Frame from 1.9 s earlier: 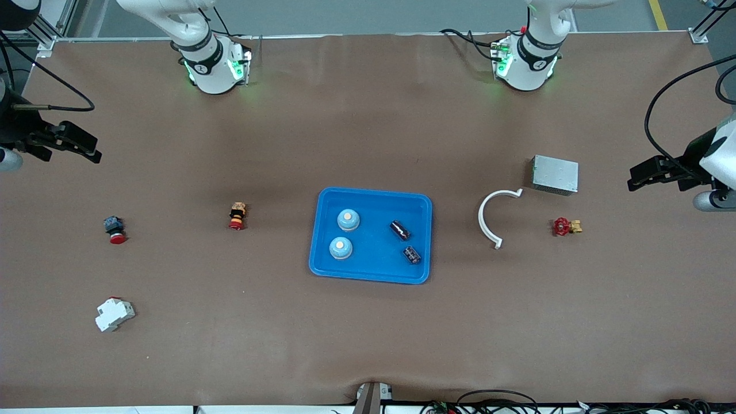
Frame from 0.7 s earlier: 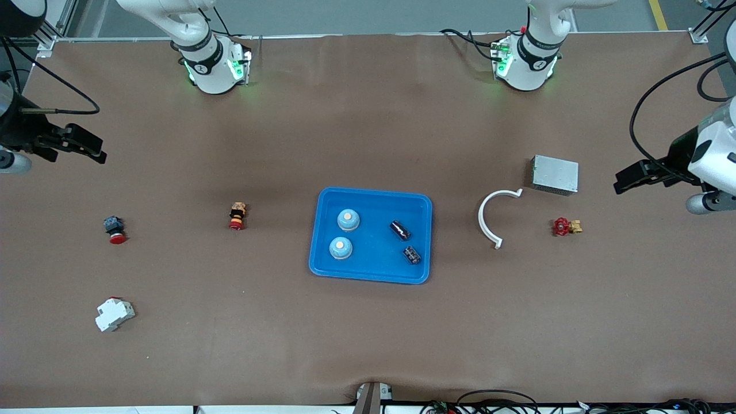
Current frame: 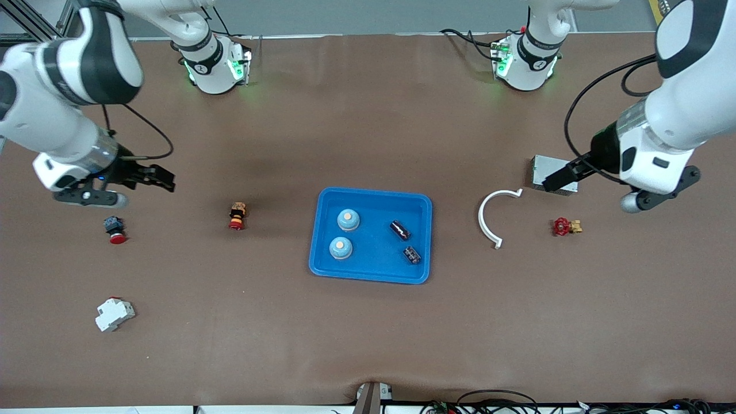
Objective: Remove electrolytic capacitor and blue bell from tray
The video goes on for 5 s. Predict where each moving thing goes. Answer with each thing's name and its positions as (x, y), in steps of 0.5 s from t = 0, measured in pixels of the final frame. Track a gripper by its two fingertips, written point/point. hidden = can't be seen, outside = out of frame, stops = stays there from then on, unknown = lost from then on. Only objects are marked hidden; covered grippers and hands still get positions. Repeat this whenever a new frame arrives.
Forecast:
blue bell: (348, 220) (348, 220) (348, 220) (348, 220) (348, 220) (348, 220) (348, 220) (343, 219) (286, 219) (232, 214) (202, 212)
long dark electrolytic capacitor: (399, 230) (399, 230) (399, 230) (399, 230) (399, 230) (399, 230) hidden hidden (396, 235) (429, 234) (489, 231)
robot's left gripper: (545, 188)/(579, 169) (455, 216)/(482, 192) (424, 239)/(443, 212) (401, 244)/(417, 217) (393, 248)/(408, 223) (395, 249)/(410, 224) (392, 246)/(408, 222) (393, 242)/(403, 224) (396, 238)/(400, 230) (415, 242)/(421, 233) (485, 235)/(494, 228)
robot's right gripper: (137, 186)/(173, 188) (231, 177)/(263, 184) (284, 193)/(314, 203) (321, 201)/(349, 213) (333, 210)/(359, 221) (334, 212)/(359, 223) (340, 216)/(358, 223) (335, 215)/(353, 221) (278, 218)/(299, 222) (217, 210)/(238, 210) (189, 212)/(209, 209)

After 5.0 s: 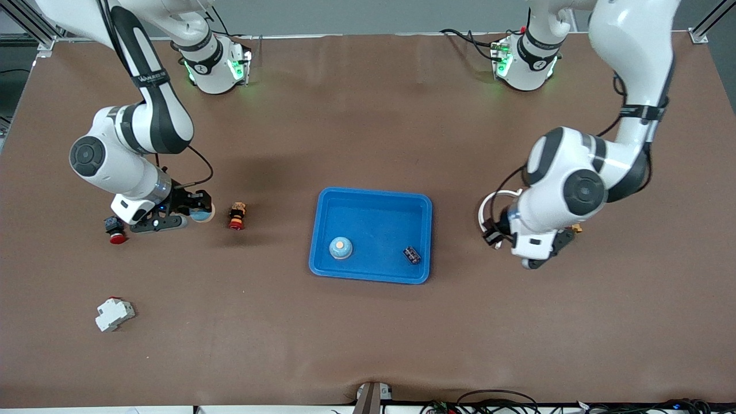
long dark electrolytic capacitor: (492, 231) (534, 230) (535, 232) (534, 232) (534, 233) (535, 233) (535, 233) (535, 233) (535, 233) hidden (535, 233)
robot's left gripper: (488, 235)/(497, 228) (530, 232)/(541, 229) (536, 238)/(547, 237) (528, 236)/(539, 236) (537, 235)/(547, 235) (533, 234)/(543, 235) (532, 234)/(542, 234) (525, 233)/(551, 234) (525, 229)/(557, 229) (511, 230)/(544, 219) (454, 240)/(482, 219)
robot's right gripper: (188, 212)/(208, 209) (179, 215)/(197, 211) (180, 221)/(199, 218) (182, 224)/(200, 220) (177, 223)/(204, 219) (188, 220)/(217, 216) (258, 208)/(288, 212) (310, 223)/(338, 233) (321, 237)/(349, 247) (326, 241)/(354, 253) (330, 243)/(352, 253)

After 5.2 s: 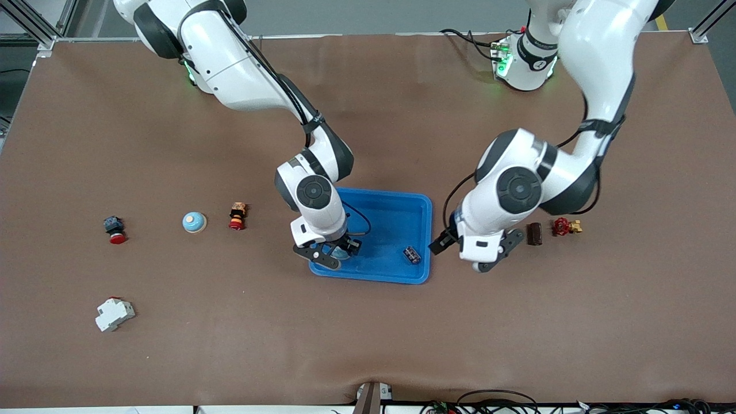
blue bell: (340, 247) (340, 247) (342, 247) (336, 250) (295, 258) (247, 265) (219, 263) (192, 261) (176, 261) stops
short dark electrolytic capacitor: (412, 255) (412, 255) hidden hidden hidden hidden hidden (427, 256) (459, 245) (536, 229) (603, 210)
robot's left gripper: (437, 246)/(463, 223) (415, 271)/(434, 248) (404, 271)/(423, 248) (394, 265)/(413, 244) (397, 269)/(416, 248) (403, 267)/(413, 255) (408, 270)/(415, 262) (418, 267)/(425, 258) (461, 246)/(471, 239) (530, 229)/(541, 224) (599, 211)/(611, 208)
robot's right gripper: (331, 245)/(350, 252) (332, 245)/(350, 253) (335, 245)/(353, 252) (331, 242)/(350, 250) (293, 257)/(315, 263) (225, 263)/(247, 264) (184, 263)/(205, 260) (172, 262)/(192, 257) (163, 264)/(183, 258) stops

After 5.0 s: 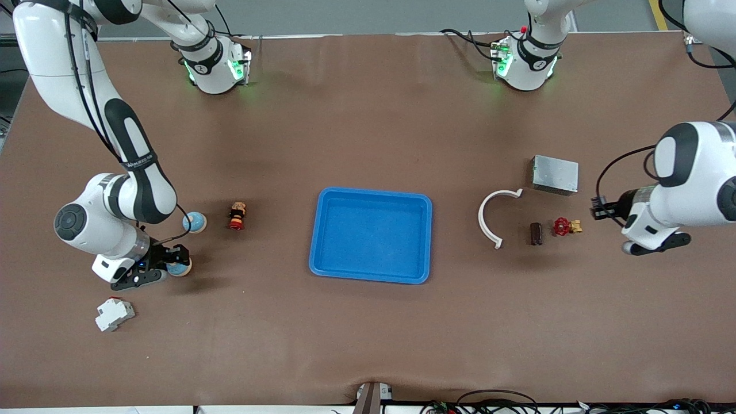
short dark electrolytic capacitor: (599, 210) (632, 215) (627, 226) (611, 232) (602, 234) stops
robot's left gripper: (593, 212)/(606, 209) (637, 215)/(650, 213) (624, 233)/(635, 231) (602, 240)/(613, 238) (594, 241)/(605, 240) (591, 240)/(602, 239) (589, 239)/(600, 238) (585, 240)/(608, 237) (586, 238)/(616, 234) (600, 214)/(635, 208) (628, 198)/(667, 189)
robot's right gripper: (166, 268)/(186, 262) (168, 269)/(187, 263) (162, 269)/(190, 262) (161, 270)/(190, 262) (149, 263)/(180, 256) (124, 233)/(157, 228) (82, 202)/(122, 196) (46, 171)/(89, 167) (30, 152)/(75, 151) (17, 147)/(64, 147) (14, 148)/(61, 149)

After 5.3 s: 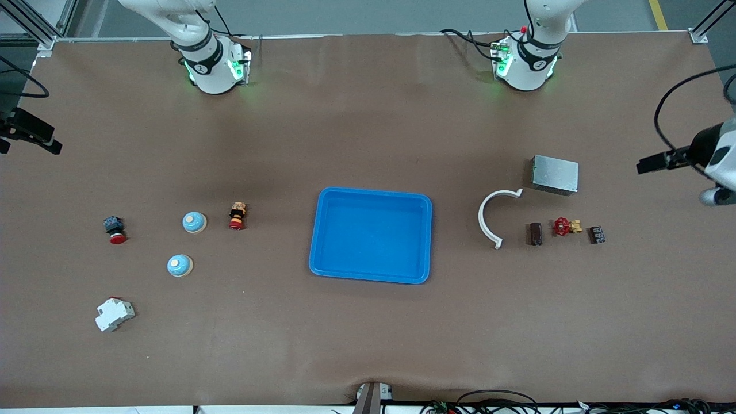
robot's left gripper: (639, 170)/(681, 162) (655, 138)/(701, 130) (657, 137)/(704, 131) (677, 156)/(724, 151) (678, 179)/(722, 174) (676, 179)/(722, 174) (664, 180)/(712, 176) (663, 180)/(713, 175) (665, 179)/(715, 173) (670, 178)/(720, 172) (673, 178)/(722, 172)
robot's right gripper: (11, 150)/(59, 150) (11, 149)/(59, 150) (15, 149)/(62, 150) (17, 149)/(63, 150) (19, 150)/(65, 150) (24, 154)/(70, 155) stops

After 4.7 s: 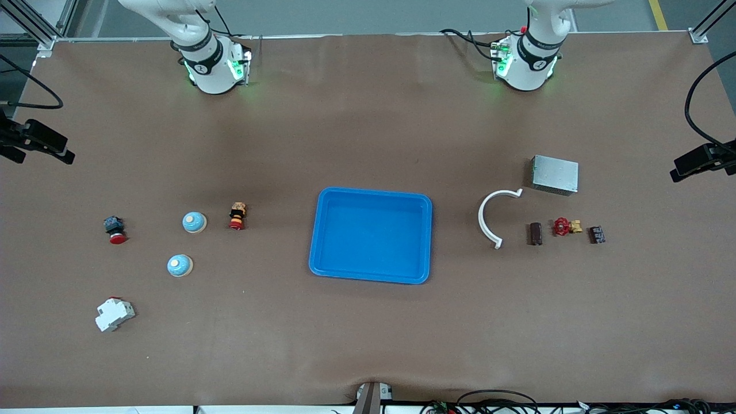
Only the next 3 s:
robot's left gripper: (674, 178)/(724, 171) (672, 183)/(722, 178) (654, 191)/(703, 189) stops

